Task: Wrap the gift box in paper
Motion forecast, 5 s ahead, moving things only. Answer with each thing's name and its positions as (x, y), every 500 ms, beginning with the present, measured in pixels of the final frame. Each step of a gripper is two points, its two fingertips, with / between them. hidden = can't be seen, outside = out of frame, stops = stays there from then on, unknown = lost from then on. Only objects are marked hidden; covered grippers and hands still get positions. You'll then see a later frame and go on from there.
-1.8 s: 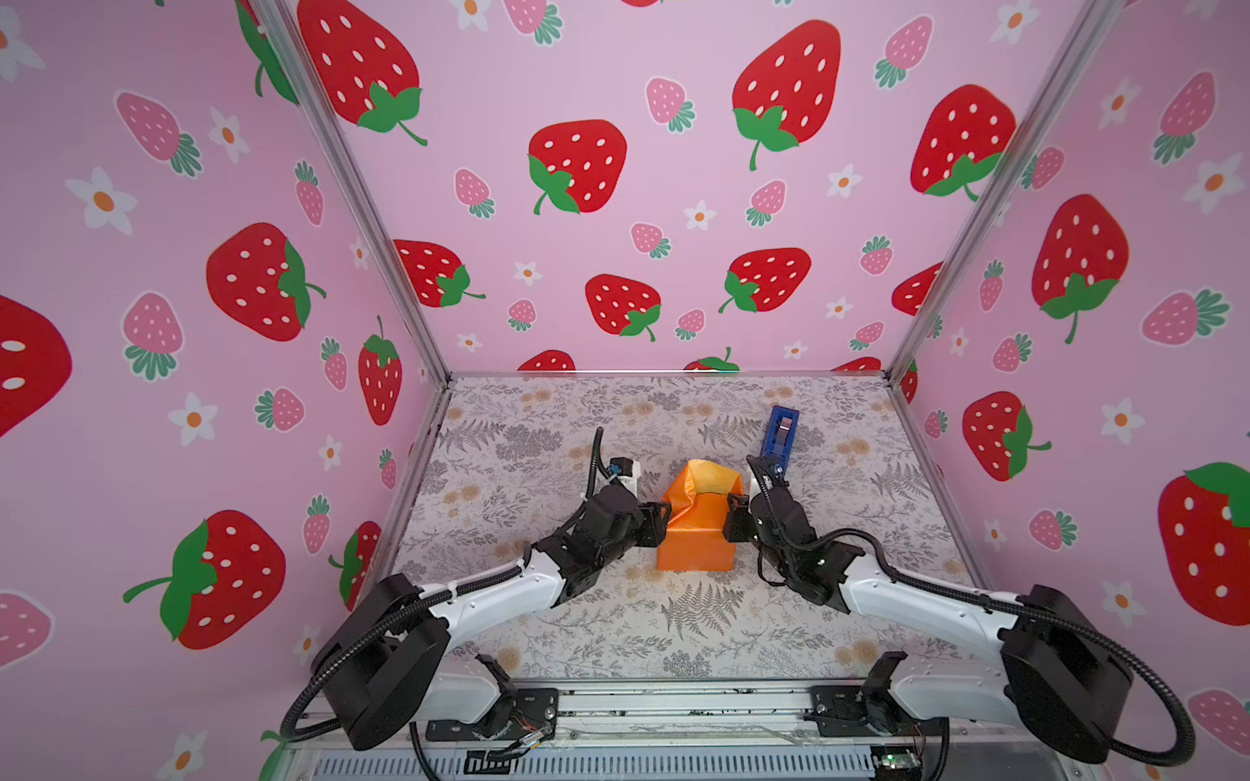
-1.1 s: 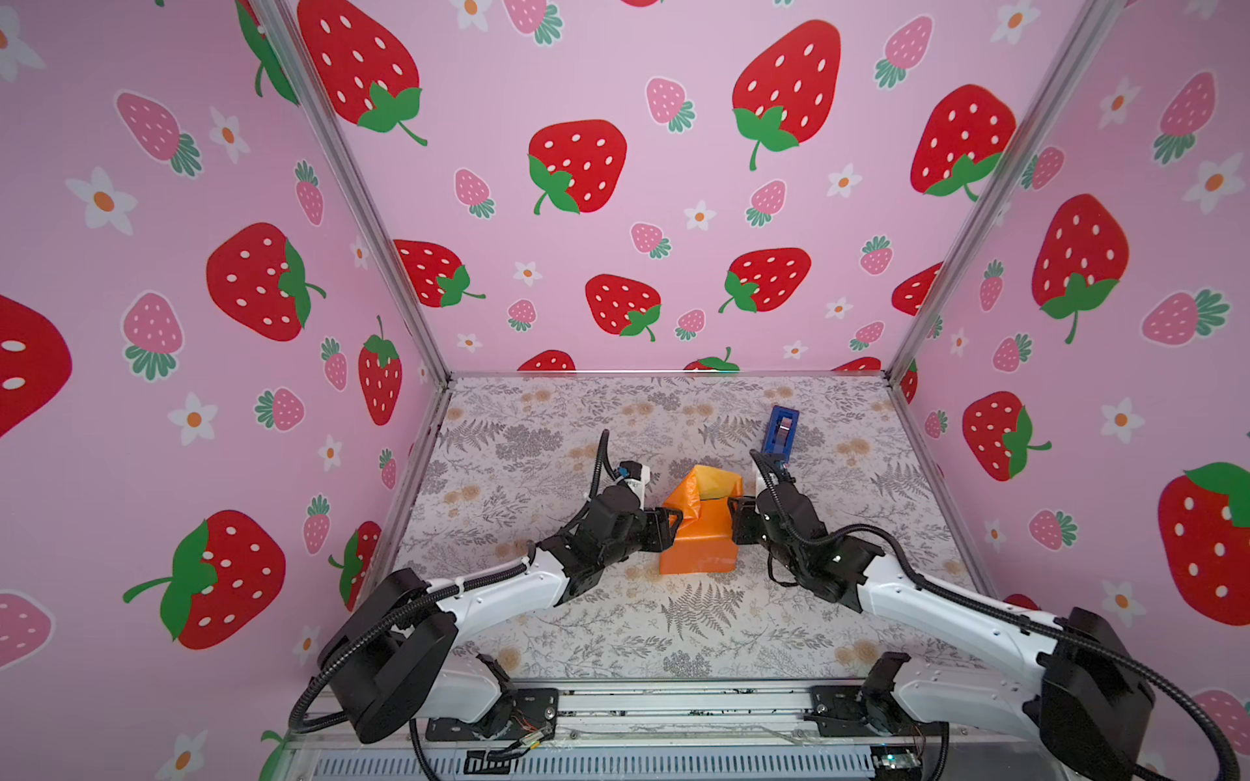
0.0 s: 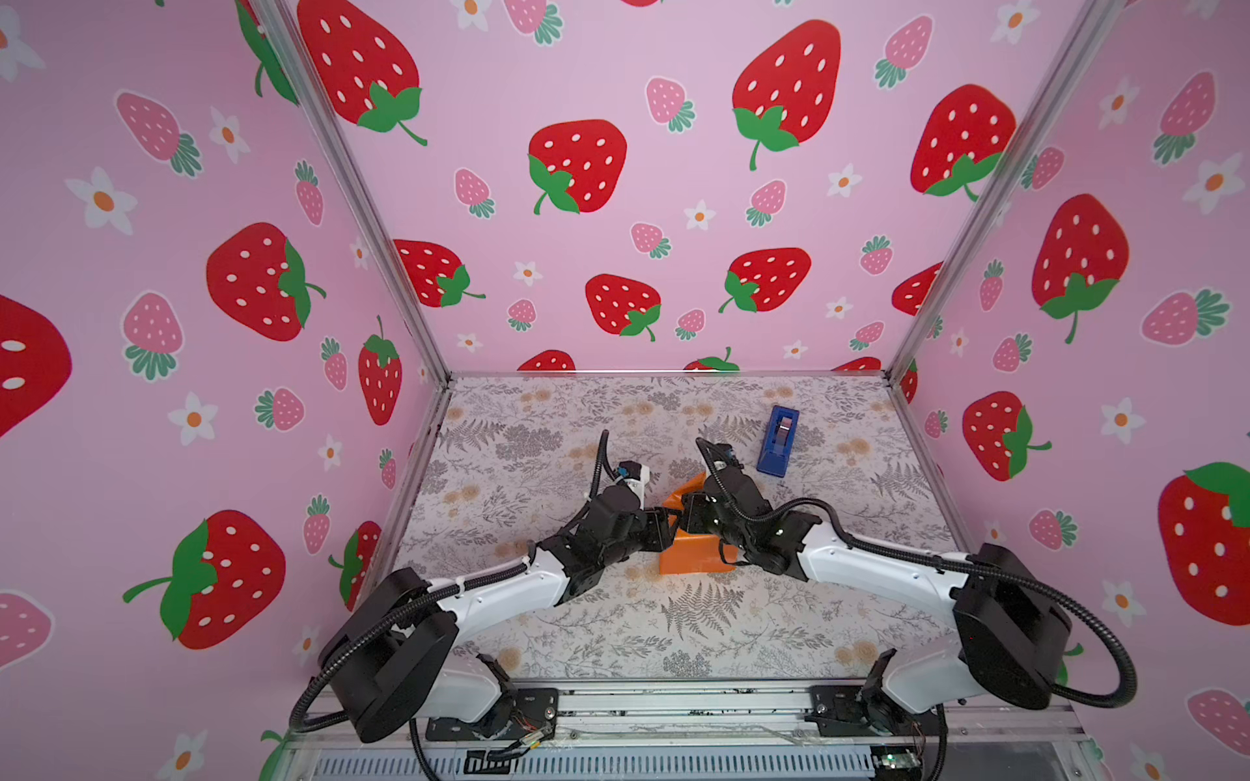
robot's right gripper: (684, 498)/(684, 498) (699, 501)/(699, 501) (690, 515)/(690, 515) (716, 504)/(716, 504) (746, 488)/(774, 497) (738, 501)/(763, 506) (734, 497)/(756, 501) (731, 500)/(752, 503) (721, 502)/(747, 503) (711, 502)/(740, 501) (705, 504)/(735, 501)

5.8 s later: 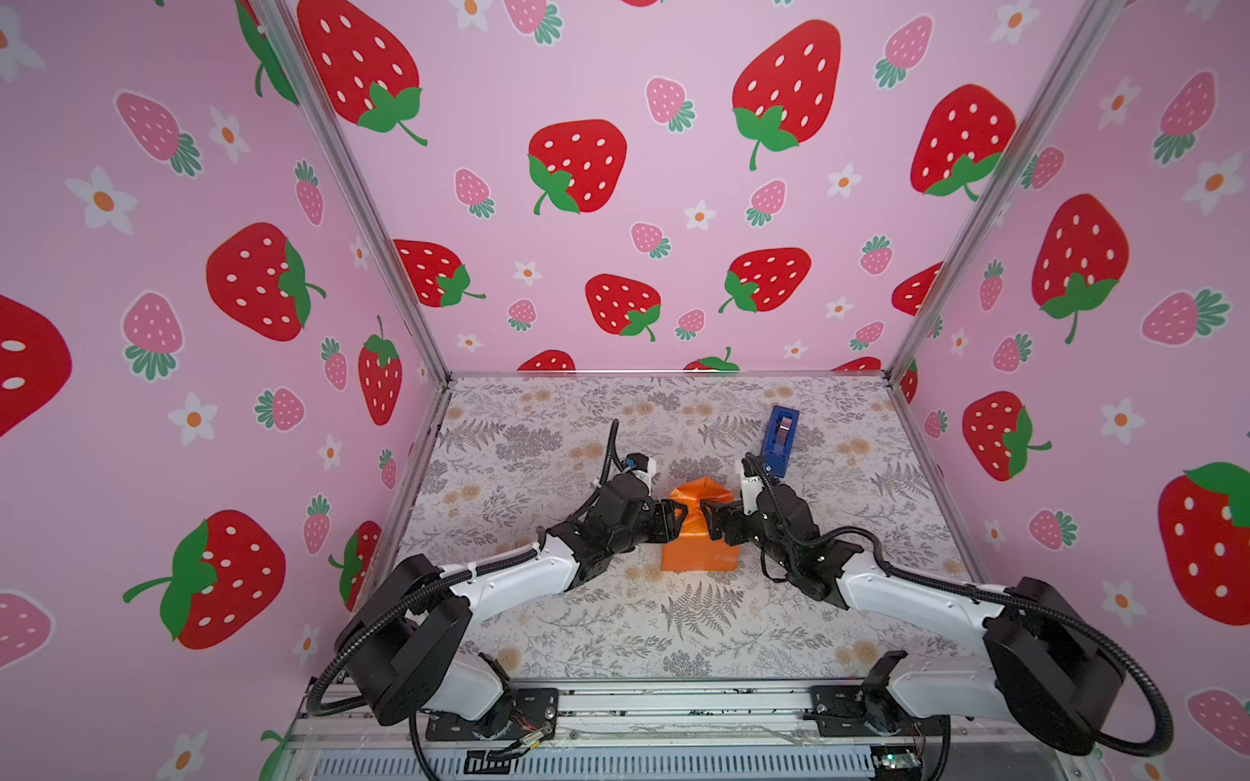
robot's left gripper: (666, 512)/(686, 512) (666, 511)/(686, 512) (656, 499)/(679, 509) (680, 487)/(696, 501) (686, 478)/(698, 490) (683, 467)/(694, 479) (694, 470)/(699, 476) (702, 469)/(702, 469) (693, 444)/(702, 453) (702, 467)/(708, 473) (706, 473)/(706, 474)

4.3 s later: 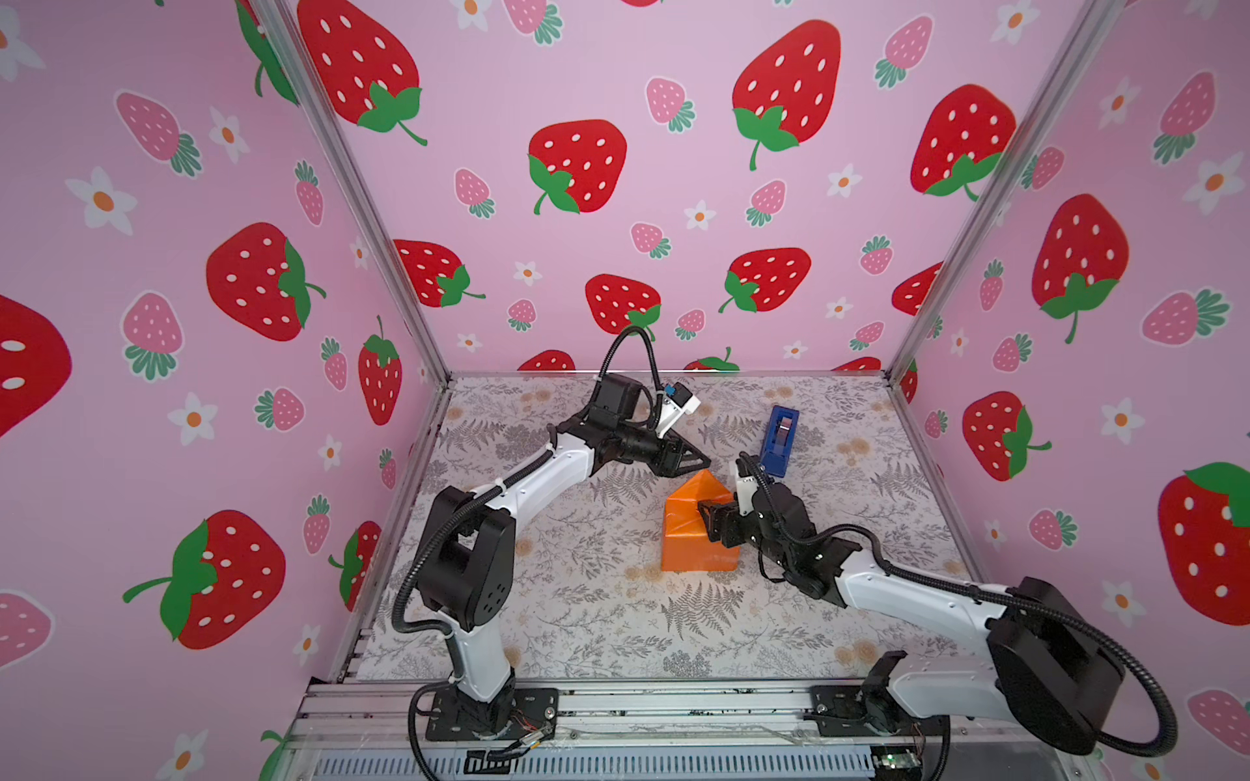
robot's left gripper: (700, 454)/(708, 462) (705, 472)/(706, 474) (706, 476)/(706, 476) (708, 478)/(708, 478) (708, 483)/(708, 483) (710, 501)/(710, 501) (712, 518)/(712, 518) (712, 524)/(712, 524) (711, 524)/(711, 524) (705, 522)/(705, 522) (672, 496)/(672, 496)
robot's right gripper: (699, 506)/(732, 499) (699, 506)/(732, 499) (701, 508)/(735, 502) (722, 523)/(755, 518) (720, 520)/(749, 518) (718, 518)/(747, 517) (719, 516)/(748, 516) (737, 546)/(746, 548) (715, 557)/(719, 559) (722, 544)/(726, 546) (712, 523)/(729, 533)

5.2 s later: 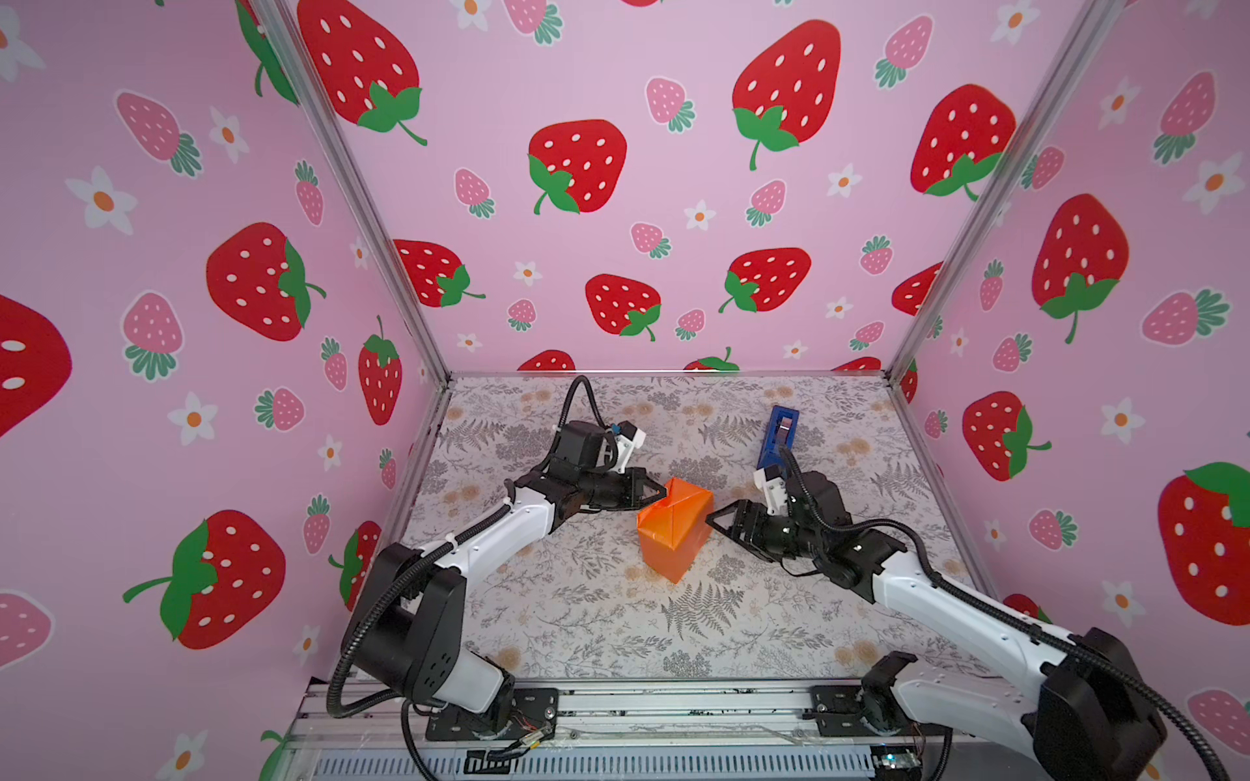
robot's left gripper: (665, 492)/(665, 492) (663, 486)/(663, 486) (659, 489)/(659, 489) (662, 493)/(662, 493) (660, 490)/(660, 490) (660, 490)/(660, 490) (659, 491)/(659, 491) (633, 475)/(653, 472) (660, 481)/(679, 482) stops
robot's right gripper: (708, 519)/(727, 535) (689, 510)/(714, 539) (683, 504)/(705, 535) (681, 512)/(706, 545) (694, 494)/(702, 504) (667, 507)/(667, 507) (672, 515)/(672, 515) stops

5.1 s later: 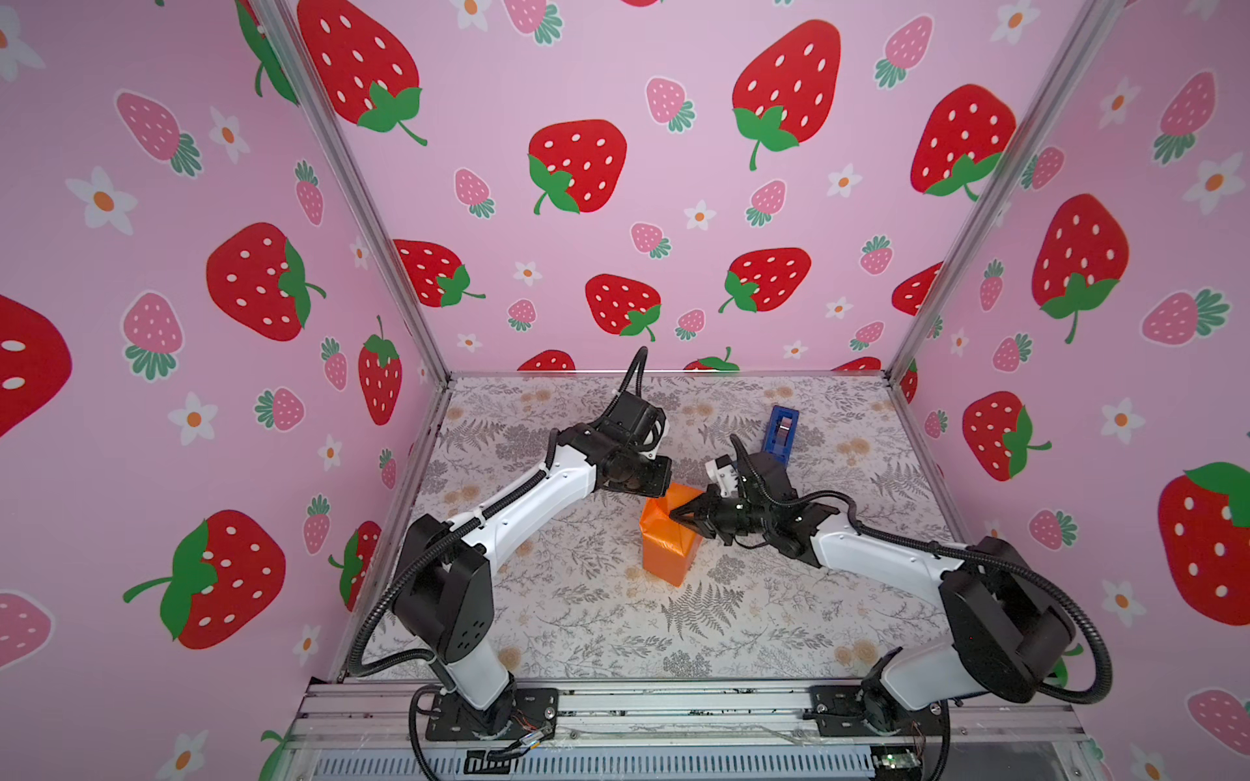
robot's left gripper: (662, 483)/(668, 484) (603, 485)/(621, 486) (623, 505)/(639, 506) (636, 500)/(651, 502) (641, 496)/(657, 500) (643, 496)/(659, 501) (651, 494)/(667, 500) stops
robot's right gripper: (672, 516)/(672, 516) (672, 517)/(672, 517) (672, 516)/(672, 516) (672, 516)/(672, 516) (672, 516)/(672, 516) (671, 517)/(671, 517) (672, 517)/(672, 517) (675, 518)/(675, 518) (705, 516)/(705, 516) (679, 501)/(679, 501) (677, 512)/(677, 512)

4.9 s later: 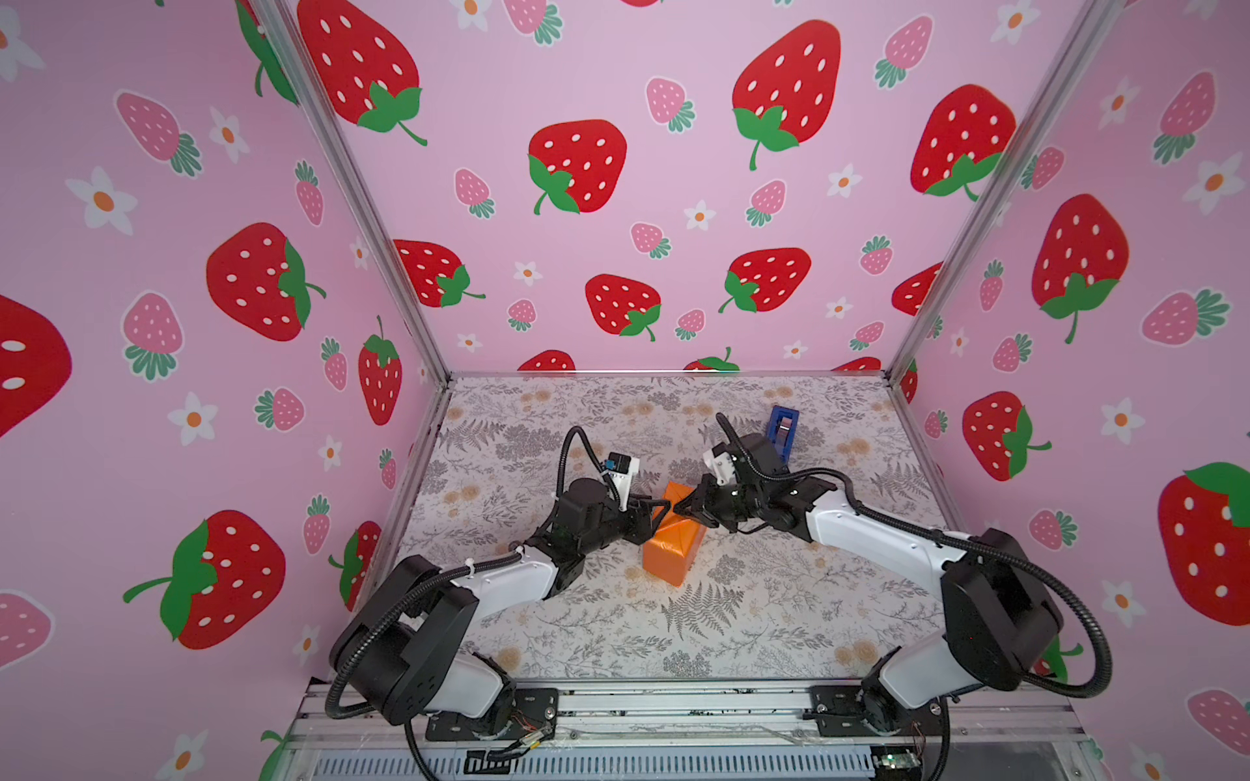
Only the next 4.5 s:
robot's left gripper: (652, 499)/(668, 505) (649, 503)/(665, 510) (667, 500)/(672, 501) (671, 522)/(671, 522) stops
robot's right gripper: (675, 510)/(675, 510) (684, 516)/(684, 516) (683, 516)/(683, 516) (683, 516)/(683, 516) (673, 503)/(673, 503) (684, 485)/(684, 485) (681, 490)/(681, 490) (685, 518)/(685, 518) stops

